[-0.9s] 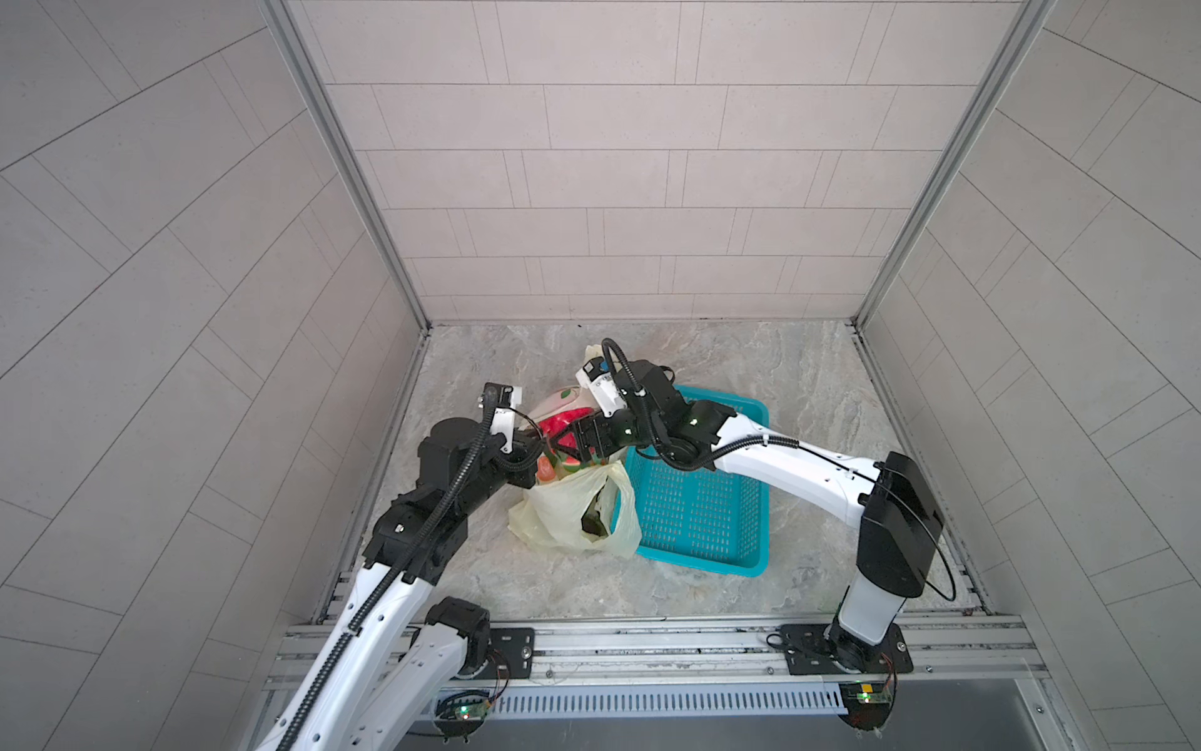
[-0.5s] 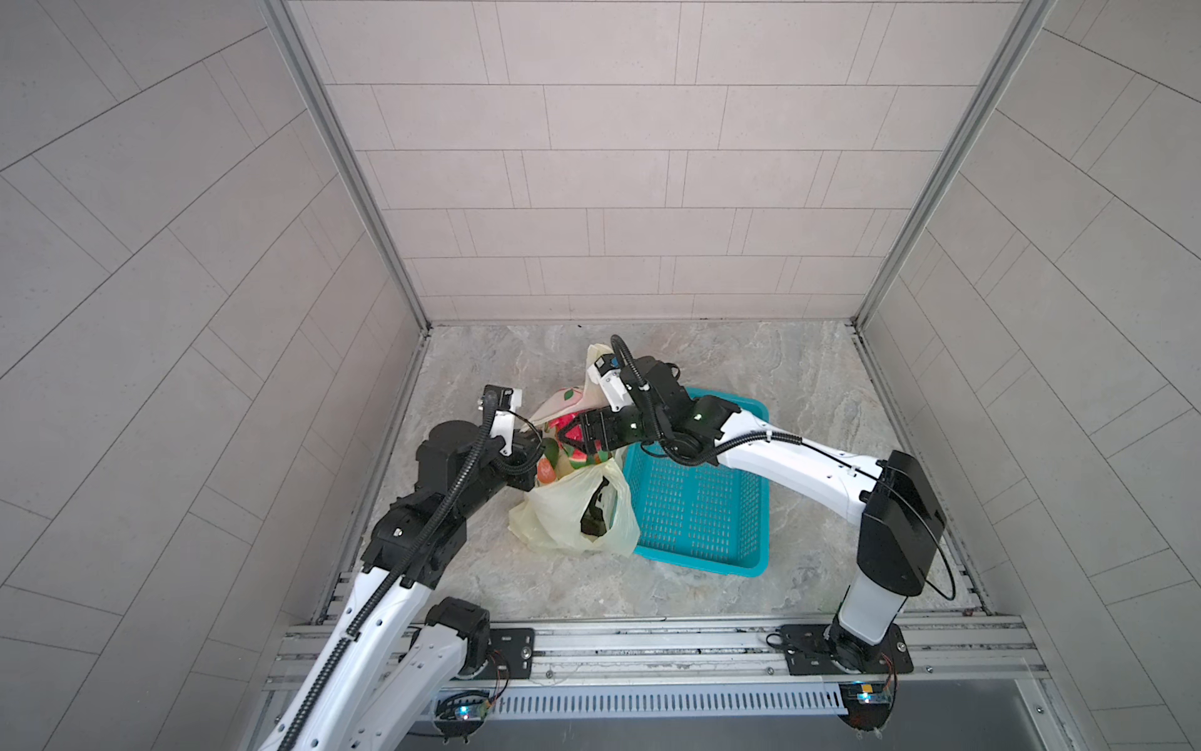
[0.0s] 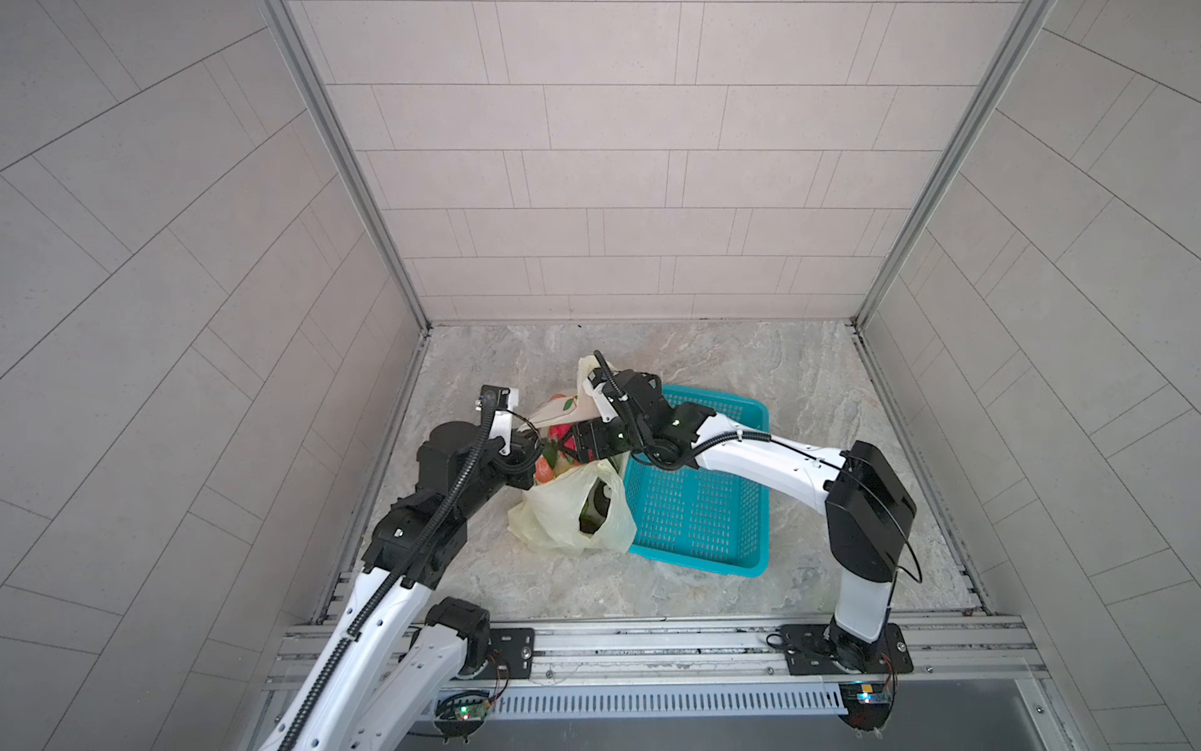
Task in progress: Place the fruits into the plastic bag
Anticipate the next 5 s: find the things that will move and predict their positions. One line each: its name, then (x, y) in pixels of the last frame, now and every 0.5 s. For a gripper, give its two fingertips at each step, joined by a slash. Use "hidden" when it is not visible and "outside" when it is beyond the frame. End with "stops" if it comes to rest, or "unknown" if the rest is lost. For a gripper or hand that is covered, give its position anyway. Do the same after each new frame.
pale yellow plastic bag: (572, 475) (569, 475) (567, 473) (566, 473) (560, 473) (561, 470) (560, 471) (557, 473) (558, 471) (565, 455) (580, 435)
left gripper: (539, 447)/(539, 452) (533, 447)/(533, 452) (534, 442)/(534, 448) (535, 441)/(535, 446) (535, 438)/(535, 444) (533, 431)/(533, 437) (536, 428)/(536, 434) (537, 428)/(537, 434) (536, 426)/(536, 432) (536, 415)/(537, 421) (532, 397)/(537, 404)
right gripper: (557, 439)/(570, 462) (565, 436)/(578, 454) (595, 470)/(605, 478) (593, 492)/(601, 496) (585, 464)/(593, 467) (588, 385)/(594, 390) (586, 414)/(593, 420) (562, 444)/(569, 448) (559, 433)/(566, 436) (568, 394)/(574, 398) (582, 364)/(588, 368)

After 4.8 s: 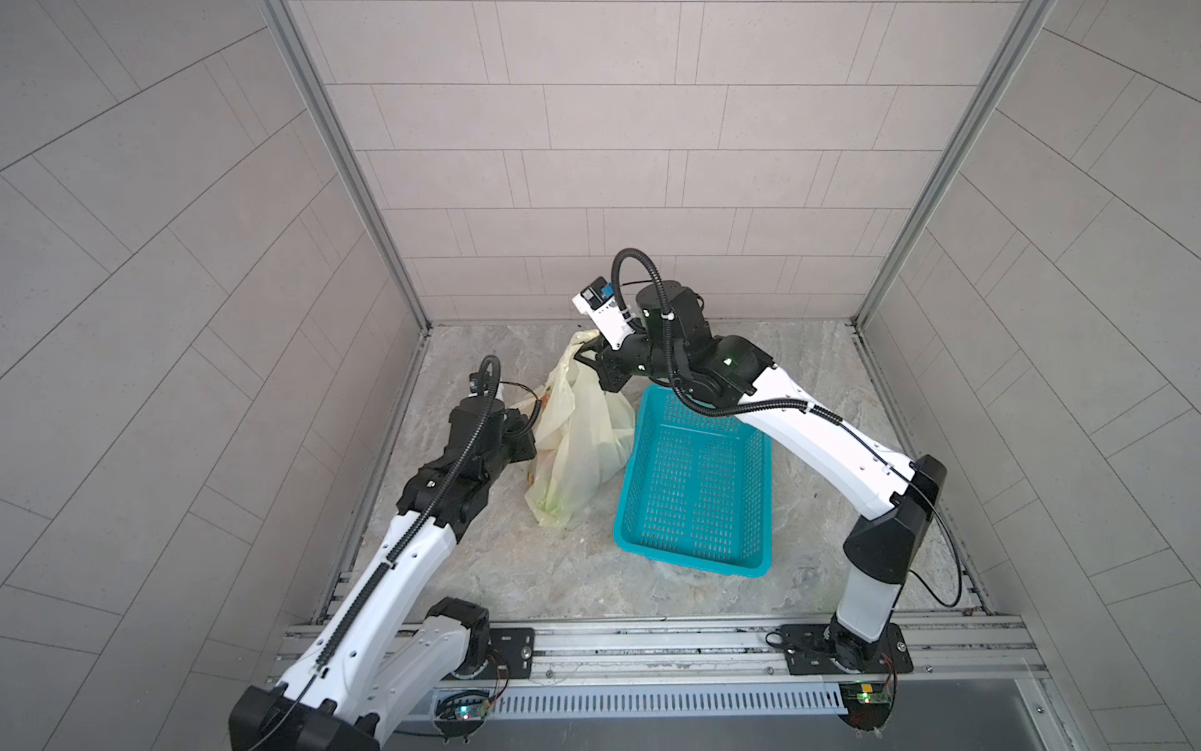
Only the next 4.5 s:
teal plastic basket: (698, 481) (702, 482) (704, 483) (705, 482) (707, 481) (725, 477) (764, 479) stops
left gripper: (539, 404)/(542, 409) (518, 384)/(525, 395) (488, 385)/(501, 391) (435, 429)/(450, 440) (410, 453)/(424, 470) (423, 442)/(434, 463) (429, 438)/(439, 460) (445, 443)/(454, 464) stops
right gripper: (574, 355)/(580, 359) (599, 383)/(604, 387) (634, 386)/(641, 391) (720, 412)/(765, 420) (780, 438)/(858, 446) (787, 421)/(854, 428) (795, 437)/(852, 446) (796, 439)/(850, 447) (796, 428)/(849, 436) (796, 424)/(848, 432)

